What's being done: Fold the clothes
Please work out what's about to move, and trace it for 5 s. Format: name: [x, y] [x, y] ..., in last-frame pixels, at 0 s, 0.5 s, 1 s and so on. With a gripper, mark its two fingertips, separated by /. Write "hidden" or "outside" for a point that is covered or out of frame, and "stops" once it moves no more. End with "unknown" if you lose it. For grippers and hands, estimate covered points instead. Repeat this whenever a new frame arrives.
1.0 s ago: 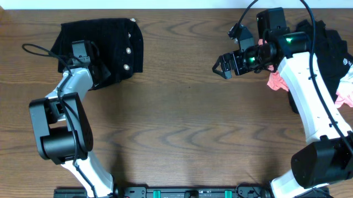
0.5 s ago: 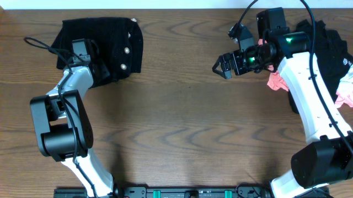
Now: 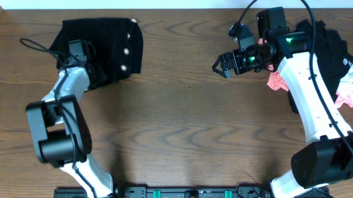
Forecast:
robot's left gripper: [88, 80]/[98, 76] [65, 70]/[87, 60] [62, 76]/[91, 64] [65, 76]/[93, 64] [65, 76]/[94, 65] [65, 76]/[94, 65] [65, 76]/[94, 65] [65, 76]/[94, 65] [65, 76]/[94, 65] [65, 76]/[94, 65] [75, 98]/[102, 88]
robot's right gripper: [214, 68]/[237, 61] [227, 53]/[255, 43] [257, 55]/[295, 44] [259, 55]/[297, 44] [267, 63]/[306, 50] [283, 58]/[327, 52] [268, 102]/[303, 100] [261, 110]/[293, 110] stops

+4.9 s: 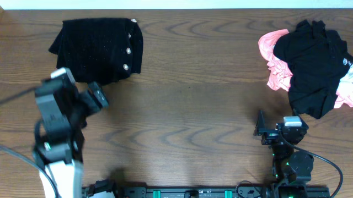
robot's left gripper: [73, 95]/[101, 84] [98, 107]/[124, 106] [100, 108]/[126, 108] [105, 109]/[132, 111] stops

